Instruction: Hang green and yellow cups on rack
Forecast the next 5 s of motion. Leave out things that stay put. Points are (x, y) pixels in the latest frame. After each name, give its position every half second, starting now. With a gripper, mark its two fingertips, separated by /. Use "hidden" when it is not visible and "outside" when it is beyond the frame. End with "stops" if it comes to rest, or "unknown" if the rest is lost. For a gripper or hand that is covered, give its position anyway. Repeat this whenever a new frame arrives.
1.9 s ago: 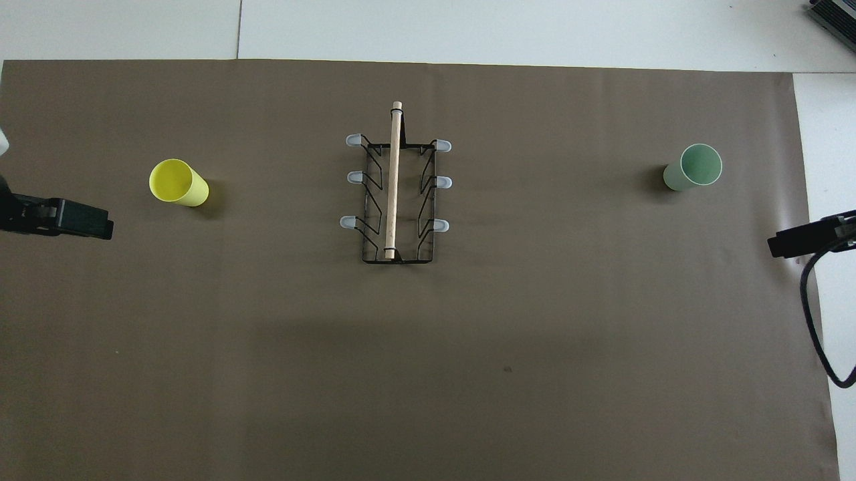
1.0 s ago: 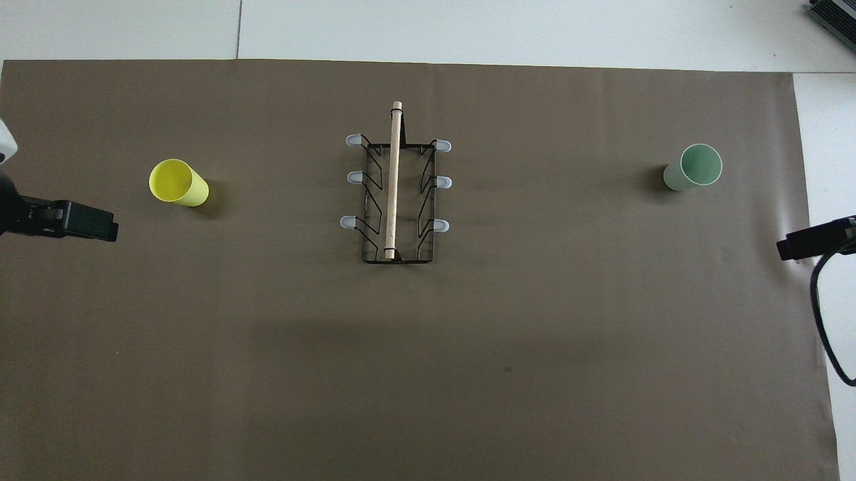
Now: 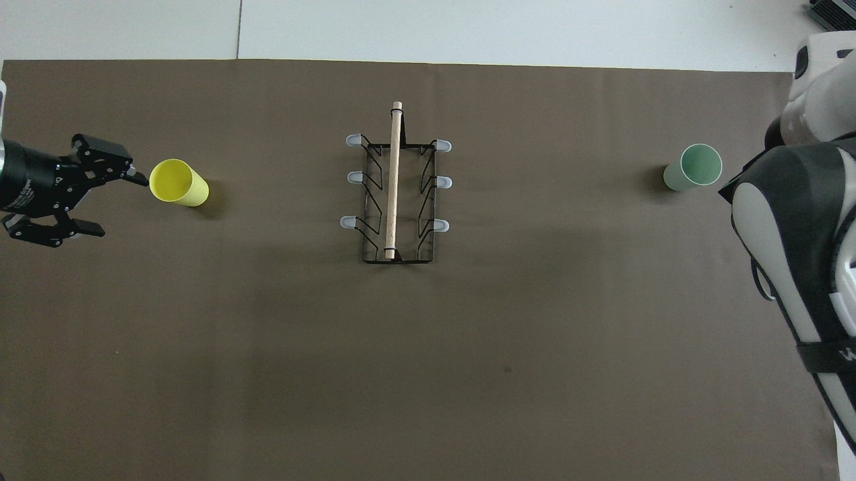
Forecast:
green cup: (693, 167) (693, 167) (693, 167) (693, 167) (693, 167) (693, 167) (693, 167) (696, 167) (708, 170) (722, 164) (674, 160)
robot's left gripper: (139, 179)/(101, 227) (97, 174)/(112, 227) (108, 201)/(135, 238) (125, 202)/(153, 241) (143, 202)/(172, 238) (152, 182)/(184, 216) (153, 171)/(186, 204) (158, 167)/(191, 198) (164, 165)/(197, 197) (172, 165)/(205, 197) (183, 166)/(206, 187)
robot's right gripper: (785, 143)/(734, 188) (769, 116)/(746, 177) (749, 122)/(753, 182) (662, 140)/(686, 187) (634, 157)/(655, 199) (644, 159)/(667, 199) (666, 154)/(689, 193) (675, 150)/(698, 190) (693, 150)/(715, 189) (704, 147)/(718, 175) (691, 135)/(697, 170)

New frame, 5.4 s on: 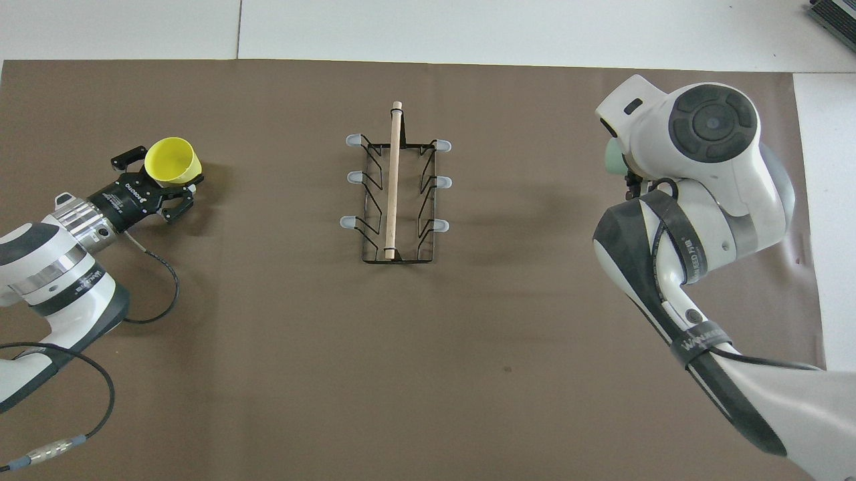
yellow cup: (174, 163) (164, 161) (154, 153) (157, 155) (152, 149) (145, 156) (139, 153) (130, 136) (154, 99) (194, 95) (219, 103)
green cup: (625, 156) (580, 151) (552, 134) (544, 103) (559, 87) (551, 122) (488, 166) (459, 191) (440, 210) (434, 219) (433, 226)
robot's left gripper: (175, 149)/(199, 173) (166, 141)/(183, 172) (160, 128)/(164, 162) (168, 130)/(163, 164) (162, 123)/(154, 158) (157, 131)/(140, 162) (149, 128)/(123, 154) (138, 110)/(108, 138) (146, 61)/(114, 91) (188, 38)/(155, 68) (237, 79)/(199, 101)
robot's right gripper: (636, 137)/(632, 175) (589, 135)/(576, 175) (560, 124)/(539, 161) (542, 93)/(520, 129) (552, 74)/(532, 115) (544, 107)/(523, 148) (490, 146)/(465, 183) (453, 173)/(427, 206) (443, 188)/(417, 219) (436, 198)/(411, 228) (430, 209)/(408, 238)

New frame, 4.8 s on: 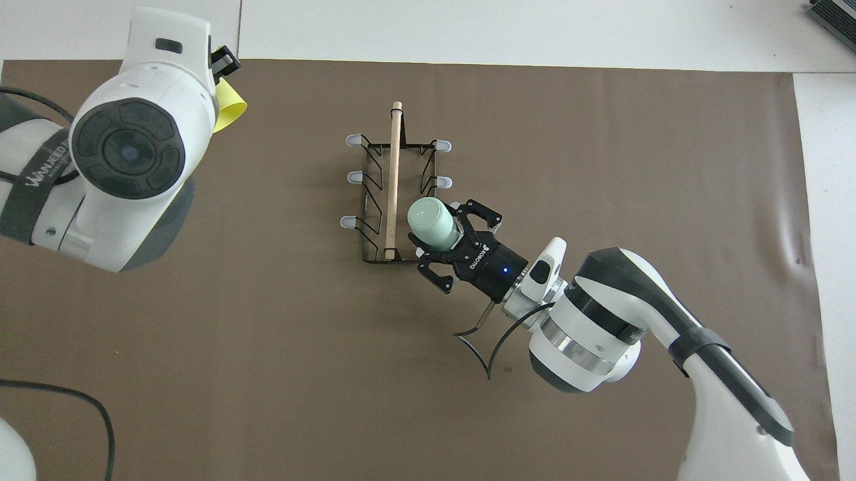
yellow cup: (219, 103) hidden (245, 115) (266, 140) (268, 158) (270, 175) (279, 189) (304, 200) (304, 200) (317, 208) (331, 215)
robot's left gripper: (212, 64)/(175, 89) (258, 88)/(218, 109) (266, 97)/(227, 120) (282, 122)/(245, 148) (269, 134)/(233, 160) (279, 154)/(245, 183) (288, 166)/(259, 199) (313, 177)/(285, 207) (309, 176)/(282, 207) (327, 186)/(300, 216) (336, 191)/(309, 220)
robot's right gripper: (433, 203)/(409, 234) (432, 212)/(410, 240) (445, 192)/(412, 231) (472, 144)/(435, 191) (547, 106)/(520, 160) (589, 112)/(579, 166) (632, 152)/(640, 202) (668, 176)/(683, 231) (709, 195)/(705, 255) (726, 241)/(695, 288) (734, 264)/(690, 300)

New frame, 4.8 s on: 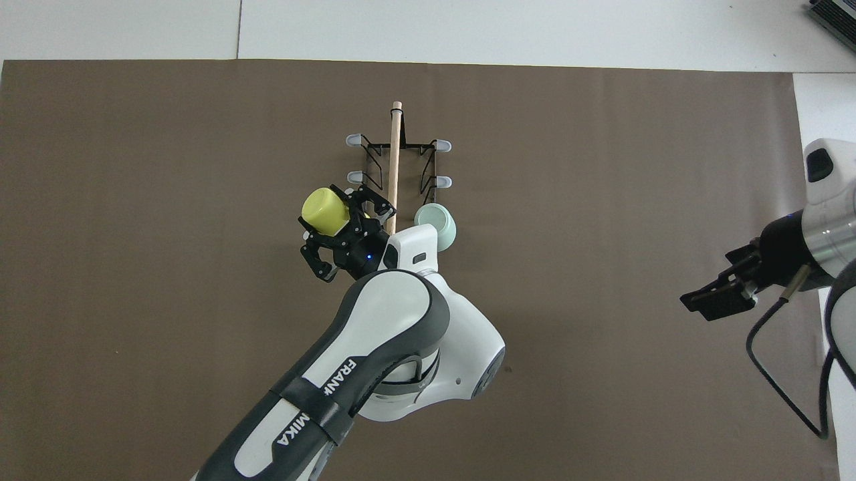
yellow cup: (326, 212) (336, 218) (348, 222) hidden hidden (352, 230) stops
robot's left gripper: (331, 188)/(304, 217) (340, 194)/(312, 222) (353, 192)/(313, 233) (346, 180)/(305, 223) (277, 128)/(230, 170) (210, 101)/(151, 131) (150, 114)/(86, 129) (107, 177)/(39, 175) (108, 215)/(37, 209) (103, 214)/(31, 207) (92, 224)/(18, 215)
robot's right gripper: (730, 261)/(688, 301) (738, 260)/(692, 296) (754, 231)/(692, 254) (748, 212)/(688, 232) (742, 210)/(683, 230) (757, 203)/(697, 222) (807, 207)/(743, 223) (823, 211)/(758, 226) (804, 211)/(739, 225) stops

